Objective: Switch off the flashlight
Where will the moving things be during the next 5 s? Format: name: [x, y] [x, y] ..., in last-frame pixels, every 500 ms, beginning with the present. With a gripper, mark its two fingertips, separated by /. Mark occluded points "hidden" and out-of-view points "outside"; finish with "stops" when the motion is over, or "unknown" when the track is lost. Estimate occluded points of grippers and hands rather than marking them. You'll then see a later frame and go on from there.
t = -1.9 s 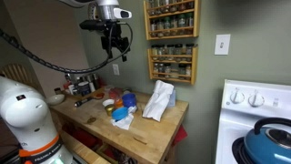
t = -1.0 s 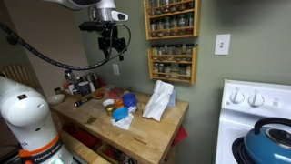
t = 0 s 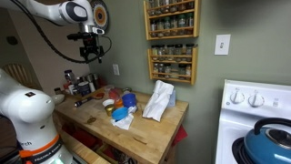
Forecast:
gripper: [101, 63]/[89, 64] [96, 66]/[84, 67] [83, 79]/[73, 78] [82, 84]/[72, 83] [81, 86]/[73, 86] [79, 93]/[74, 92] [78, 97]/[77, 97] [80, 98]/[80, 98] stops

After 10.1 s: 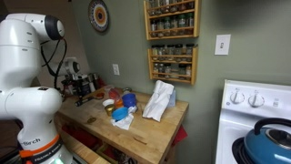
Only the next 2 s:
gripper: [82, 100]/[82, 99] [84, 101]/[83, 101] [86, 102]/[84, 101] [86, 99]/[83, 97] [84, 92]/[79, 90]

